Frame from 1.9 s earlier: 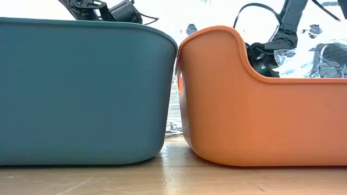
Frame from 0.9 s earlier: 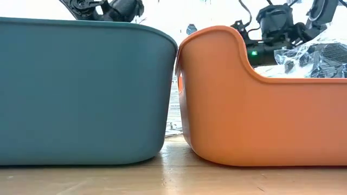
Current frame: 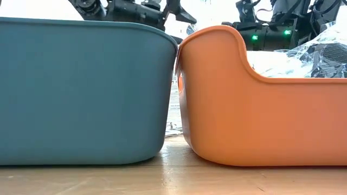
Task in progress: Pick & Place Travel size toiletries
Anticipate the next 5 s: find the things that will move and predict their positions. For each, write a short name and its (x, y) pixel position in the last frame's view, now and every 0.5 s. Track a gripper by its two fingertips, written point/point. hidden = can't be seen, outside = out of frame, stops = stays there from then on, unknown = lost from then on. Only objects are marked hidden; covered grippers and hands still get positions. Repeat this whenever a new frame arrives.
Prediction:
clear toiletry packet: (194, 28) (195, 28) (180, 25) (165, 21) (121, 16) (88, 16) hidden hidden hidden hidden hidden
left gripper: (197, 22)/(186, 42) (211, 19)/(198, 38) (194, 17)/(185, 31) (176, 14)/(172, 24) (127, 9)/(123, 13) (89, 25)/(80, 27) (97, 19)/(82, 18) (123, 21)/(112, 26) (135, 32)/(127, 39) (127, 43)/(119, 48) (127, 43)/(119, 48)
right gripper: (198, 35)/(199, 38) (200, 36)/(201, 40) (203, 37)/(205, 46) (207, 38)/(210, 52) (212, 44)/(217, 60) (214, 48)/(220, 64) (212, 51)/(222, 65) (210, 73)/(224, 84) (200, 98)/(218, 104) (184, 115)/(207, 118) (177, 124)/(203, 126)

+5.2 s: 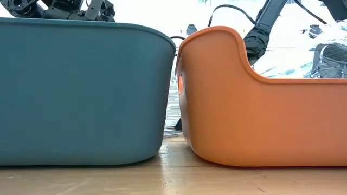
clear toiletry packet: (178, 128) (180, 128) (180, 128) (180, 128) (180, 128) hidden hidden (200, 23) (203, 21) (204, 20) (205, 19)
left gripper: (127, 43)/(119, 48) (127, 43)/(119, 48) (127, 43)/(119, 48) (127, 43)/(119, 48) (128, 43)/(120, 48) (134, 41)/(127, 46) (164, 32)/(159, 38) (196, 25)/(192, 32) (205, 17)/(199, 27) (207, 8)/(200, 23) (210, 2)/(201, 21)
right gripper: (175, 128)/(202, 129) (184, 127)/(198, 128) (182, 123)/(199, 125) (186, 129)/(194, 129) (188, 123)/(192, 123) (190, 90)/(194, 92) (197, 53)/(200, 56) (202, 27)/(203, 30) (203, 24)/(205, 27) (205, 23)/(206, 26) (206, 22)/(207, 25)

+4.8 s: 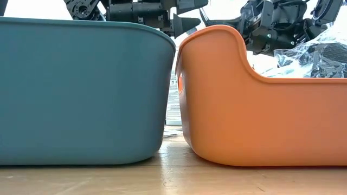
clear toiletry packet: (205, 19) (205, 19) (205, 19) (204, 19) (188, 19) (113, 14) hidden hidden hidden hidden hidden
left gripper: (208, 2)/(201, 21) (212, 2)/(201, 21) (211, 7)/(202, 22) (209, 10)/(206, 16) (193, 9)/(191, 15) (115, 8)/(111, 13) (81, 32)/(71, 33) (121, 24)/(104, 26) (120, 32)/(104, 33) (104, 46)/(91, 46) (95, 54)/(84, 54)
right gripper: (206, 22)/(207, 25) (206, 22)/(207, 25) (206, 22)/(207, 25) (204, 23)/(207, 28) (202, 34)/(209, 41) (208, 42)/(218, 50) (209, 43)/(220, 51) (209, 56)/(221, 64) (202, 80)/(216, 86) (192, 105)/(210, 109) (188, 125)/(202, 127)

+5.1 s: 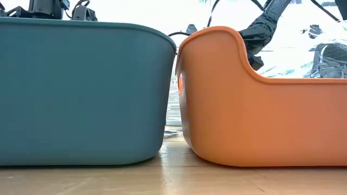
clear toiletry packet: (185, 131) hidden hidden (179, 40) (182, 38) (184, 34) (182, 30) (179, 26) (176, 22) (122, 11) hidden
left gripper: (95, 54)/(84, 54) (99, 52)/(88, 53) (113, 44)/(104, 48) (134, 32)/(128, 39) (179, 27)/(173, 37) (191, 25)/(186, 33) (188, 20)/(185, 28) (185, 15)/(182, 21) (181, 9)/(180, 15) (123, 11)/(120, 17) (70, 46)/(61, 47)
right gripper: (189, 128)/(200, 129) (189, 116)/(194, 117) (188, 88)/(191, 91) (187, 51)/(190, 54) (188, 41)/(190, 44) (187, 33)/(189, 37) (187, 34)/(192, 38) (189, 36)/(195, 42) (190, 39)/(198, 46) (201, 47)/(211, 56) (206, 49)/(216, 58)

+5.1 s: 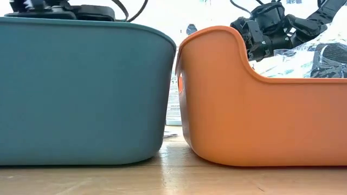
clear toiletry packet: (167, 133) (167, 133) (167, 133) (167, 133) (167, 133) (167, 133) (167, 133) (168, 131) (170, 127) (176, 125) (183, 123)
left gripper: (60, 54)/(49, 54) (70, 54)/(46, 54) (89, 41)/(65, 41) (115, 18)/(98, 18) (136, 19)/(127, 23) (143, 24)/(138, 30) (143, 26)/(138, 31) (142, 26)/(136, 31) stops
right gripper: (206, 49)/(217, 58) (206, 49)/(217, 58) (206, 49)/(217, 58) (199, 67)/(211, 75) (176, 103)/(191, 106) (168, 122)/(185, 123) (170, 127)/(183, 129) (172, 129)/(180, 132) (175, 128)/(178, 131) (184, 127)/(188, 128) (191, 123)/(195, 125)

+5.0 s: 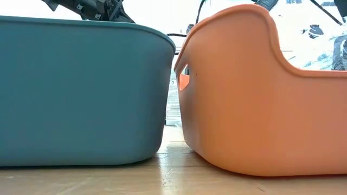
clear toiletry packet: (183, 123) hidden hidden hidden hidden hidden (205, 19) (207, 15) stops
left gripper: (139, 26)/(133, 31) (139, 26)/(133, 31) (140, 26)/(134, 31) (149, 26)/(144, 32) (162, 27)/(158, 34) (176, 28)/(172, 36) (195, 25)/(191, 34) (212, 21)/(207, 31) (216, 19)/(211, 30) (207, 23)/(204, 30) (202, 22)/(198, 29)
right gripper: (191, 123)/(195, 125) (192, 111)/(196, 113) (204, 110)/(208, 112) (208, 94)/(211, 96) (207, 67)/(210, 69) (205, 39)/(208, 42) (203, 17)/(205, 21) (202, 13)/(204, 17) (202, 14)/(204, 17) (202, 13)/(205, 18) (205, 12)/(211, 19)

